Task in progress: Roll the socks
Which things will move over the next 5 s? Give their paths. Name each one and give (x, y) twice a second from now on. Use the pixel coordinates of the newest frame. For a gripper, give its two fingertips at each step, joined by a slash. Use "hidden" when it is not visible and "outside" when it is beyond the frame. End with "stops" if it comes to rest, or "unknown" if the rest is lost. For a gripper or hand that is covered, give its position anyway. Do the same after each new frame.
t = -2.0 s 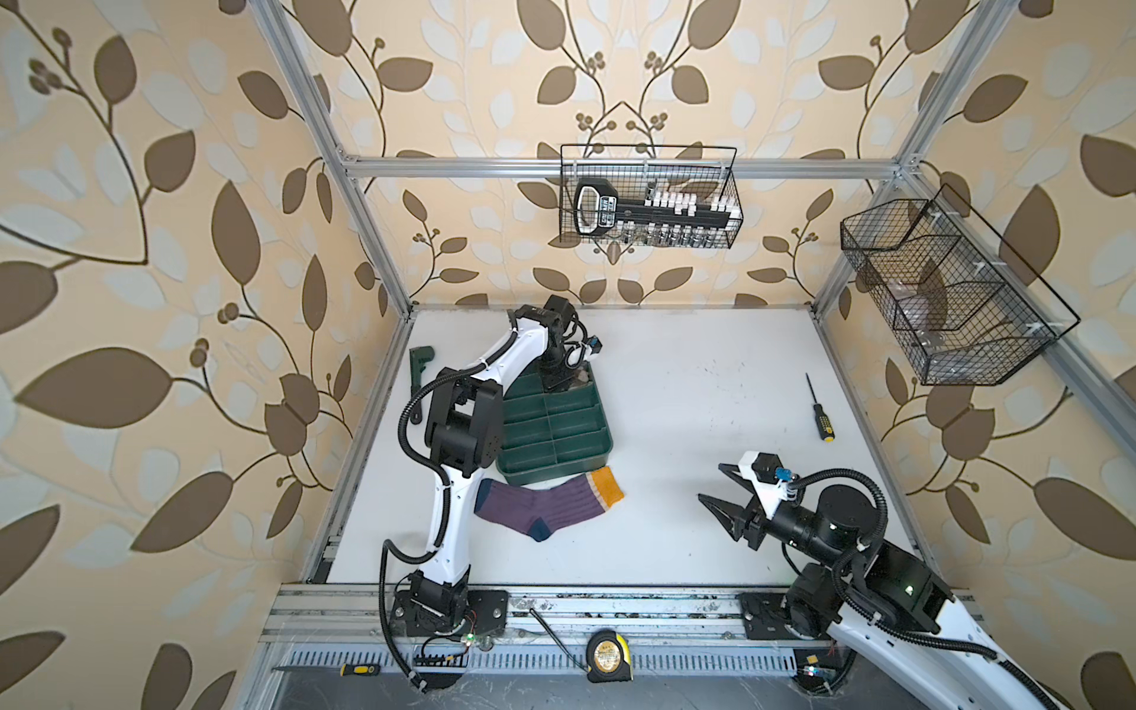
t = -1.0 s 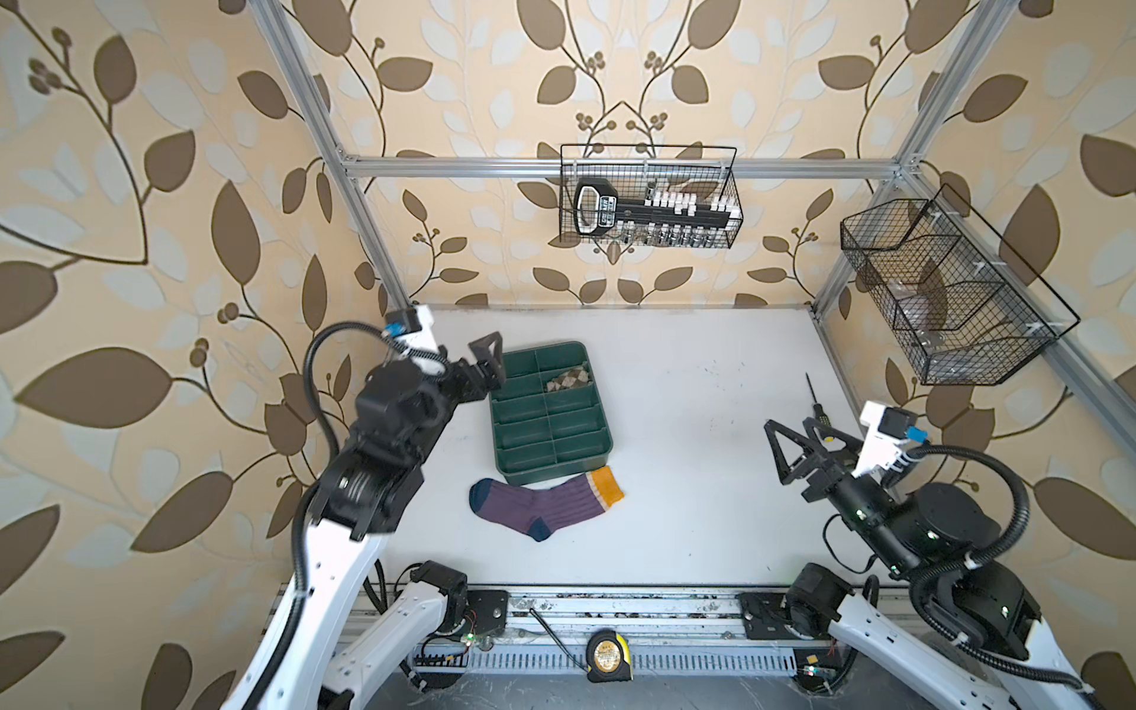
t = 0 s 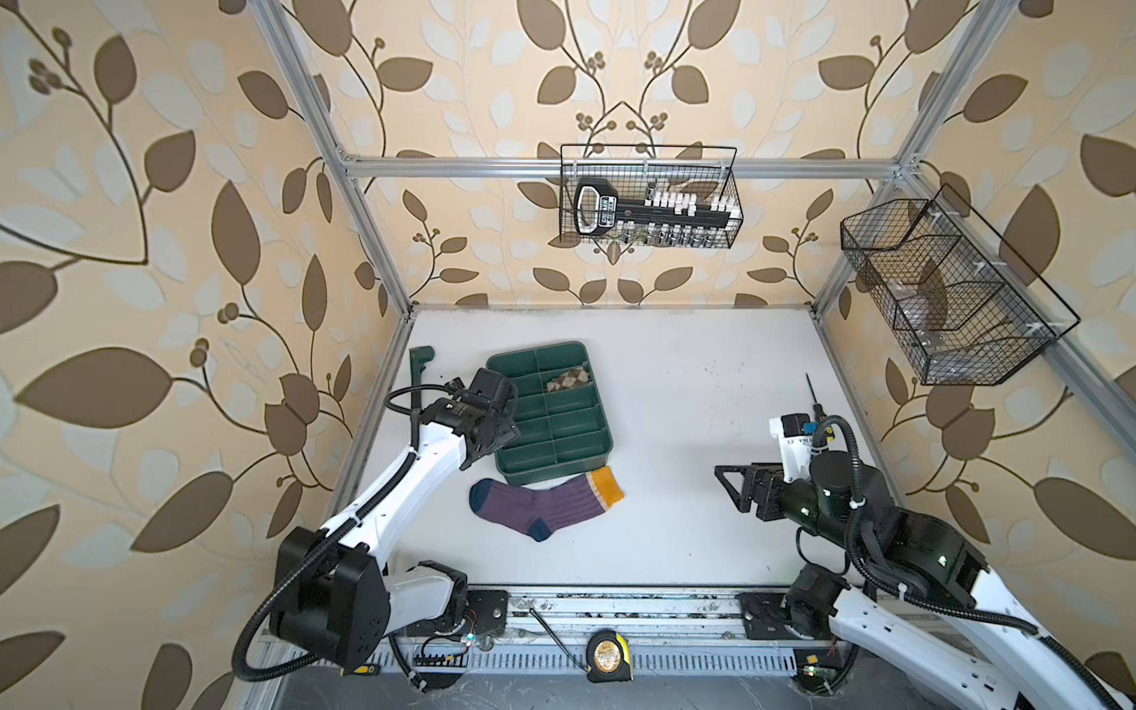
green compartment tray: (548, 412) (577, 407) (632, 399) (694, 417) (731, 432) stops
rolled brown sock: (568, 380) (595, 377) (646, 370) (707, 388) (745, 403) stops
left gripper: (506, 422)/(515, 438) (531, 423)/(537, 435) (584, 417)/(589, 424) (643, 439)/(650, 444) (663, 433)/(668, 452) (590, 438)/(594, 475) (525, 472)/(534, 502) (510, 474)/(524, 490) (496, 485)/(511, 499) (487, 492)/(501, 503) (487, 494)/(495, 501)
right gripper: (742, 509)/(715, 469) (737, 509)/(710, 469) (746, 512)/(717, 470) (763, 515)/(735, 470) (772, 516)/(744, 470) (734, 531)/(707, 490) (671, 541)/(652, 503) (634, 515)/(622, 476) (617, 499)/(602, 468) (599, 511)/(582, 490) (602, 517)/(593, 504)

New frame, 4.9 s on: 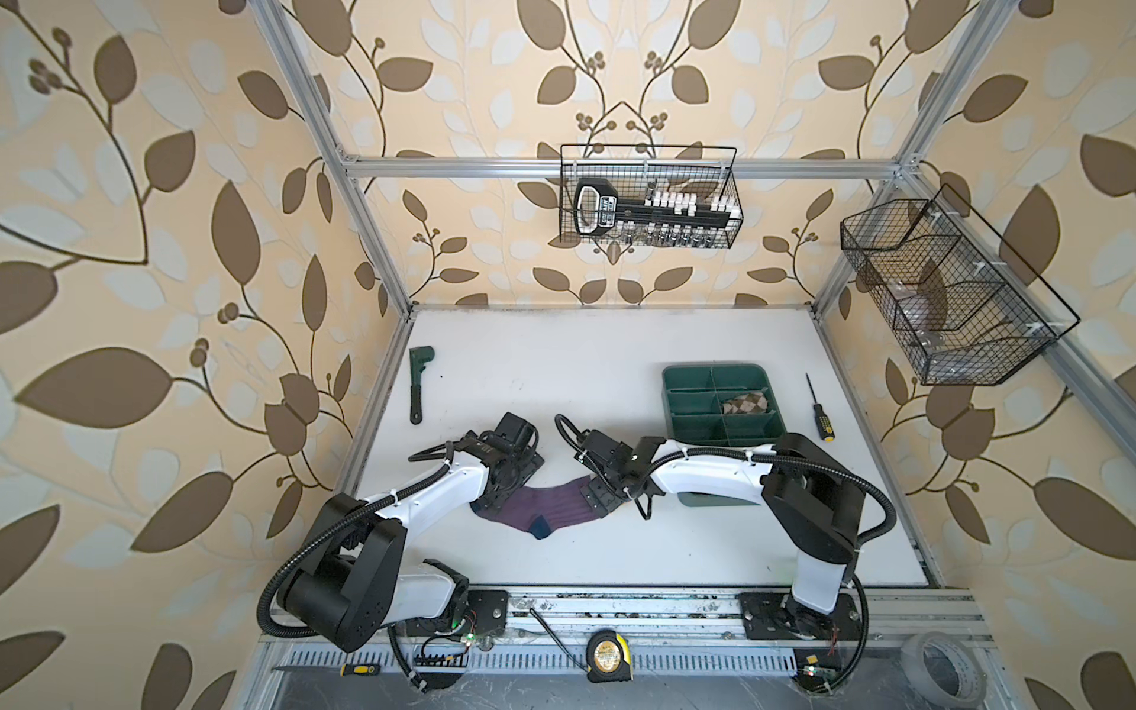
purple sock with orange cuff: (547, 504) (550, 501) (569, 481) (580, 469) (578, 470) stops
left gripper: (485, 501)/(493, 508) (495, 467)/(502, 472) (533, 435)/(541, 439) (553, 414)/(562, 417) (553, 412)/(562, 414) (560, 411)/(569, 413) (554, 413)/(559, 425) (538, 418)/(536, 450) (525, 423)/(517, 470) (531, 441)/(510, 491) (540, 487)/(507, 521)
right gripper: (602, 511)/(593, 499) (602, 538)/(595, 527) (615, 521)/(608, 511) (623, 510)/(616, 500) (617, 519)/(610, 509) (607, 537)/(597, 521) (608, 537)/(606, 519) (610, 533)/(628, 521) (601, 527)/(628, 520) (586, 529)/(604, 523) (592, 543)/(602, 540)

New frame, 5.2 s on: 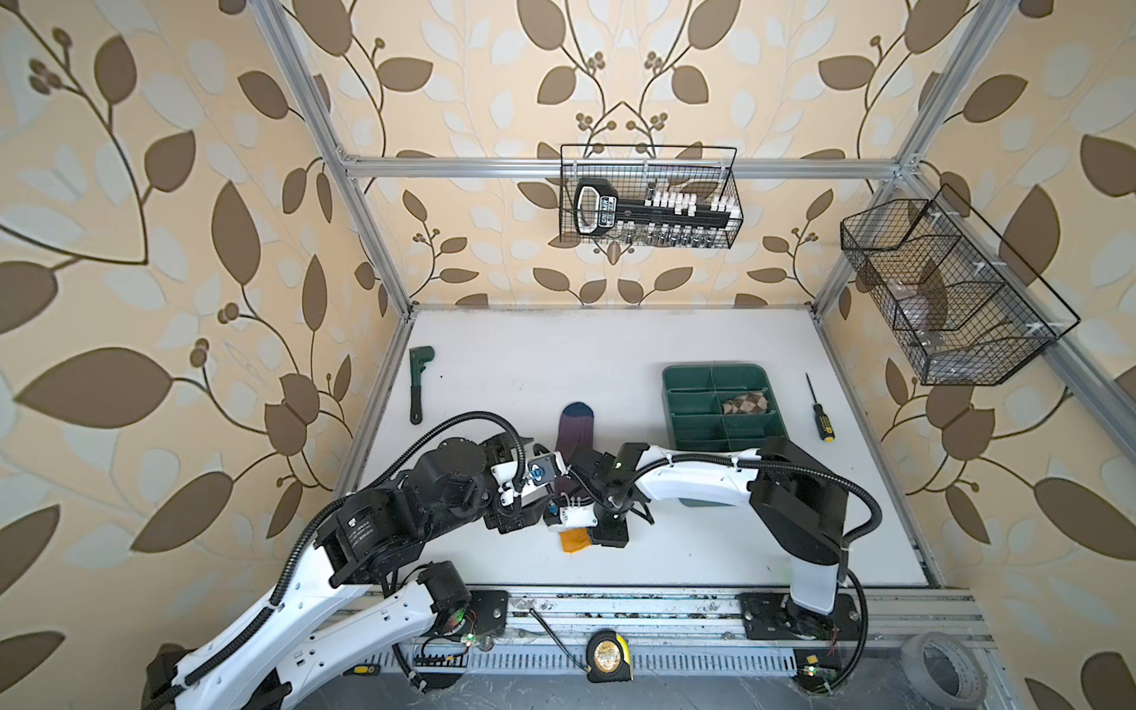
left gripper: (548, 506)/(515, 527) (561, 513)/(534, 517) (571, 514)/(544, 512) (577, 512)/(543, 511) (581, 509)/(545, 509) (584, 508)/(548, 508) (586, 506)/(552, 506) (586, 505)/(557, 506) (584, 506)/(561, 509) (579, 513)/(565, 517) (576, 517)/(565, 520)
right gripper: (593, 538)/(602, 536) (595, 525)/(604, 522) (597, 517)/(606, 513) (601, 513)/(610, 509) (606, 509)/(615, 506) (607, 506)/(616, 503) (608, 506)/(617, 502) (611, 506)/(621, 502) (623, 498)/(643, 501) (687, 457)/(685, 436) (687, 477)/(692, 435)

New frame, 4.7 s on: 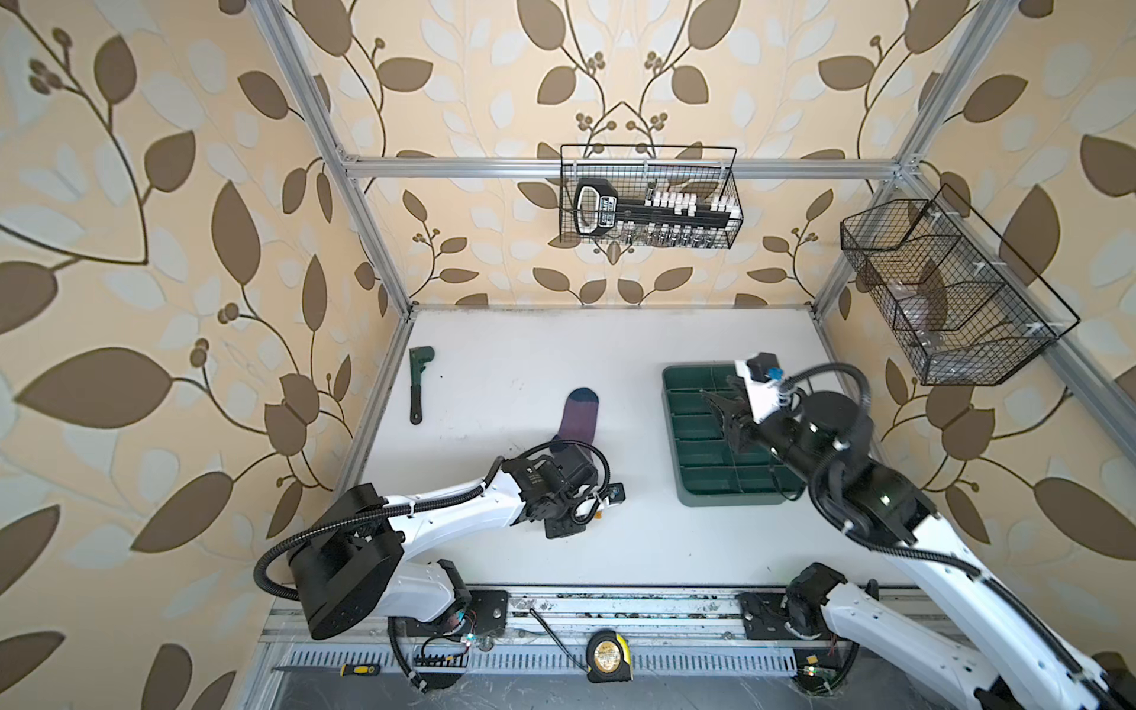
left gripper: (577, 517)/(566, 520) (575, 517)/(564, 520) (575, 518)/(564, 522) (575, 518)/(564, 522) (574, 517)/(560, 520) (563, 482)/(541, 497) (535, 488)/(505, 515) (569, 521)/(534, 515) (583, 505)/(551, 505) (593, 495)/(568, 499) (588, 517)/(575, 520)
right gripper: (724, 433)/(705, 392) (664, 503)/(677, 463) (614, 539)/(608, 519) (591, 527)/(589, 513) (588, 527)/(588, 514) (592, 530)/(597, 521) (598, 526)/(606, 522) (595, 506)/(604, 502) (598, 497)/(607, 494) (611, 490)/(619, 486) (650, 419)/(671, 403)

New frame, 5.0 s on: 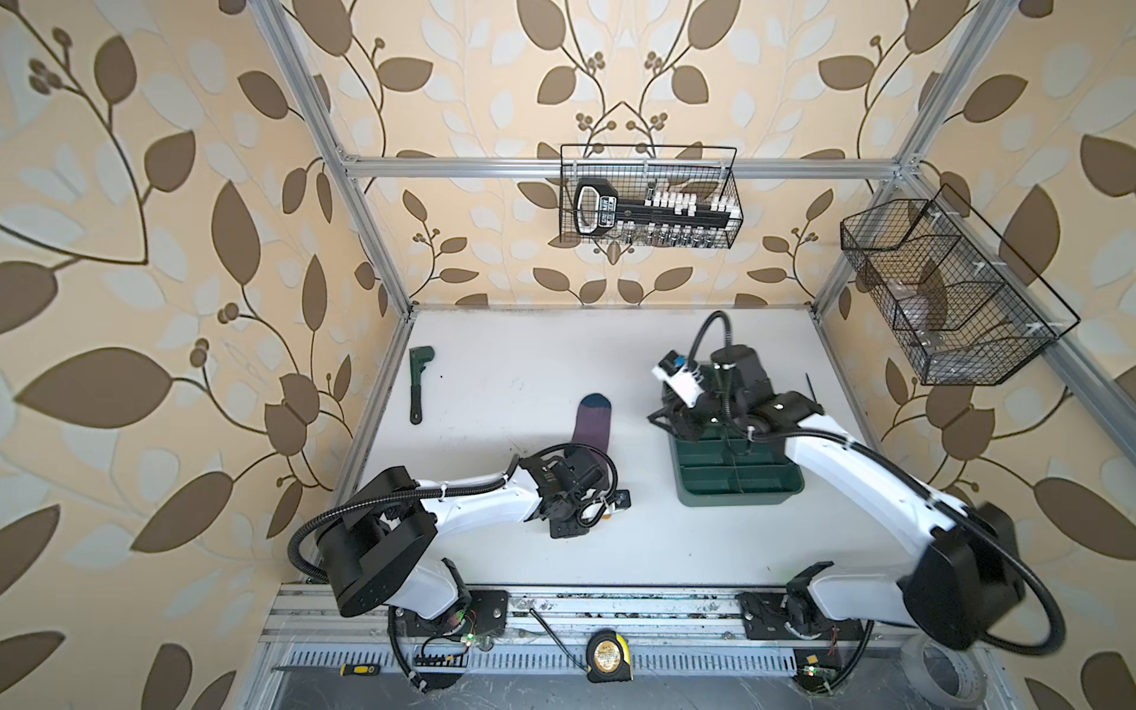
purple sock with orange cuff: (589, 458) (591, 463) (591, 465) stops
left gripper: (588, 517)/(575, 520) (589, 522)/(577, 525) (589, 522)/(577, 525) (586, 522)/(572, 527) (552, 491)/(512, 526) (590, 514)/(563, 524) (605, 518)/(572, 519) (606, 515)/(576, 519) (598, 523)/(580, 527) stops
right gripper: (650, 419)/(671, 403) (650, 524)/(635, 492) (605, 524)/(602, 508) (602, 527)/(602, 513) (612, 539)/(617, 529) (617, 531)/(624, 525) (619, 526)/(626, 521) (629, 518)/(637, 513) (659, 477)/(677, 463) (653, 502)/(655, 479) (616, 527)/(611, 507)

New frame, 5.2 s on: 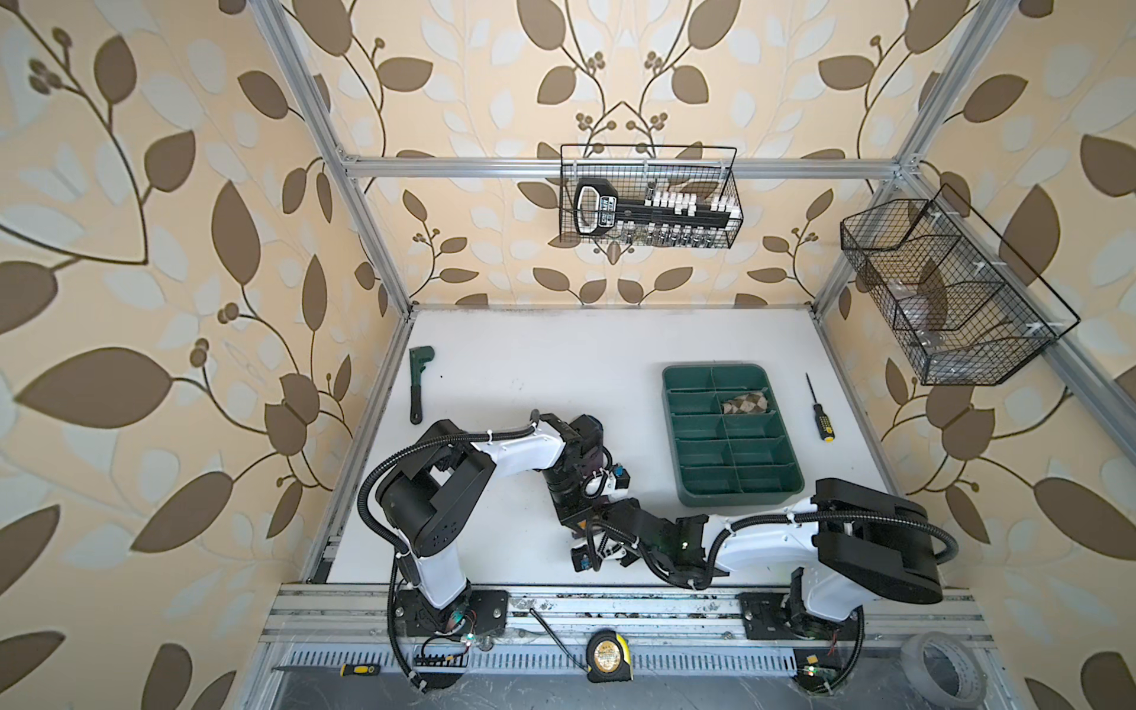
purple sock with orange cuff: (591, 474) (595, 482) (599, 489) (602, 495) (604, 495) (605, 495) (606, 491) (607, 488) (606, 483) (603, 474) (588, 476)
left gripper: (589, 524)/(579, 529) (573, 505)/(552, 524) (558, 486)/(525, 519) (554, 477)/(513, 516) (597, 508)/(560, 525) (628, 531)/(595, 531) (628, 525)/(595, 526) (628, 519)/(596, 521) (625, 515)/(597, 517) (611, 515)/(598, 518) (593, 506)/(580, 511)
right gripper: (600, 525)/(598, 509) (609, 529)/(611, 517) (618, 533)/(624, 525) (627, 536)/(636, 531) (640, 536)/(650, 531) (651, 536)/(662, 531) (652, 529)/(663, 523) (653, 522)/(665, 516) (654, 511)/(667, 503) (655, 486)/(676, 469) (671, 517)/(680, 483)

